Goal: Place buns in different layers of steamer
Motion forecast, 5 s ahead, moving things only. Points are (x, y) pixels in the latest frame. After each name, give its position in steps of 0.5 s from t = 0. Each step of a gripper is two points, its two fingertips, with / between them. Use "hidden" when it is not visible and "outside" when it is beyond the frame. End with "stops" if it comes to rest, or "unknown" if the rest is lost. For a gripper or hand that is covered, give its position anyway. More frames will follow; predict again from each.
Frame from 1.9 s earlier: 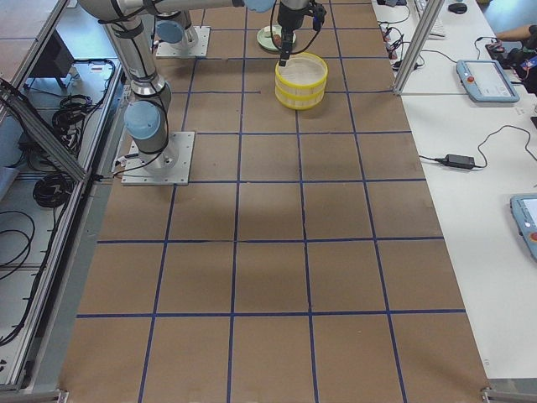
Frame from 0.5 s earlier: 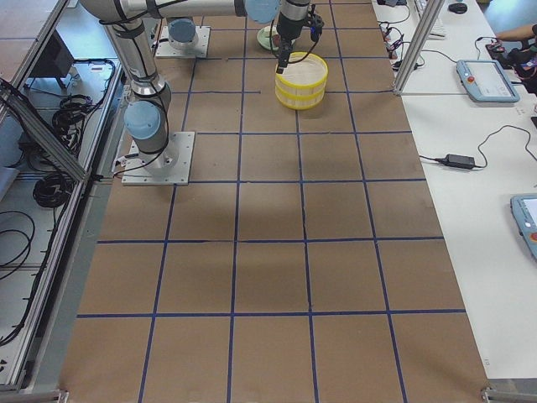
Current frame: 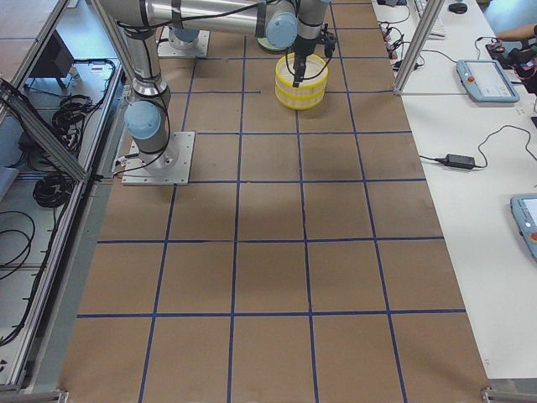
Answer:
yellow steamer top layer: (301, 75) (301, 75) (301, 75) (302, 75) (304, 74) (305, 74) (307, 86) (307, 100) (305, 111) (303, 123) (305, 114)
robot's left gripper: (273, 10)/(271, 18) (270, 20)/(268, 27) (270, 22)/(268, 29) (270, 24)/(268, 29) (269, 26)/(269, 29) (275, 23)/(275, 24) (282, 10)/(282, 11) (291, 5)/(291, 5) (304, 27)/(304, 28) (311, 63)/(312, 63) (307, 65)/(309, 69)
robot's right gripper: (296, 69)/(296, 86) (307, 70)/(308, 86) (308, 75)/(308, 90) (308, 82)/(308, 95) (307, 87)/(307, 95) (306, 90)/(306, 91) (307, 94)/(307, 96) (309, 123)/(309, 125) (308, 138)/(309, 140) stops

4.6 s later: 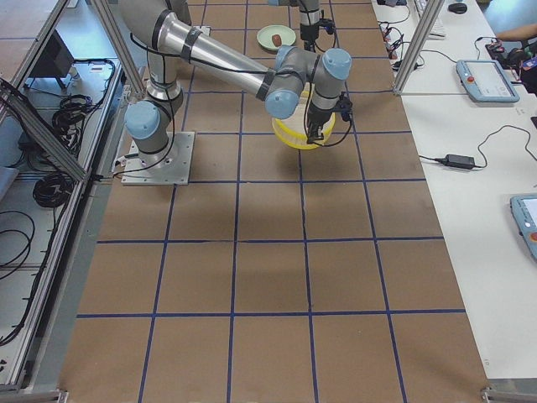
yellow steamer top layer: (303, 126) (305, 110) (308, 94) (310, 81) (310, 76) stops
robot's left gripper: (310, 67)/(310, 68) (308, 60)/(310, 66) (303, 33)/(303, 44) (284, 20)/(282, 30) (277, 23)/(275, 33) (275, 25)/(273, 35) (272, 29)/(270, 38) (271, 30)/(268, 40) (271, 31)/(269, 41) (276, 35)/(274, 43) (280, 35)/(280, 37)
robot's right gripper: (309, 141)/(309, 143) (309, 138)/(309, 140) (307, 114)/(307, 116) (308, 95)/(308, 96) (308, 89)/(307, 91) (306, 88)/(305, 90) (304, 89)/(304, 90) (303, 89)/(303, 91) (303, 88)/(303, 92) (309, 74)/(307, 88) (308, 57)/(307, 74)

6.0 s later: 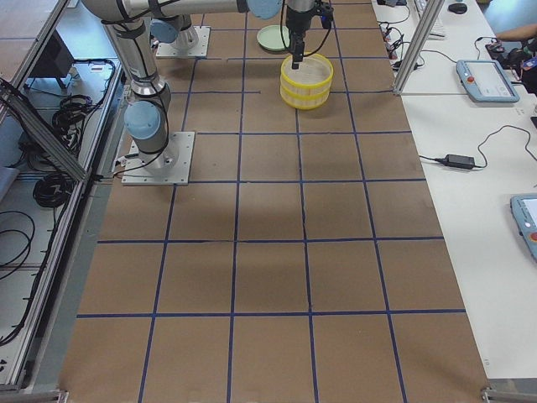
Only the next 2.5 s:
robot's left gripper: (298, 32)/(298, 33) (308, 55)/(308, 57) (311, 48)/(311, 56) (312, 33)/(311, 43) (308, 13)/(306, 23) outside/(287, 3)

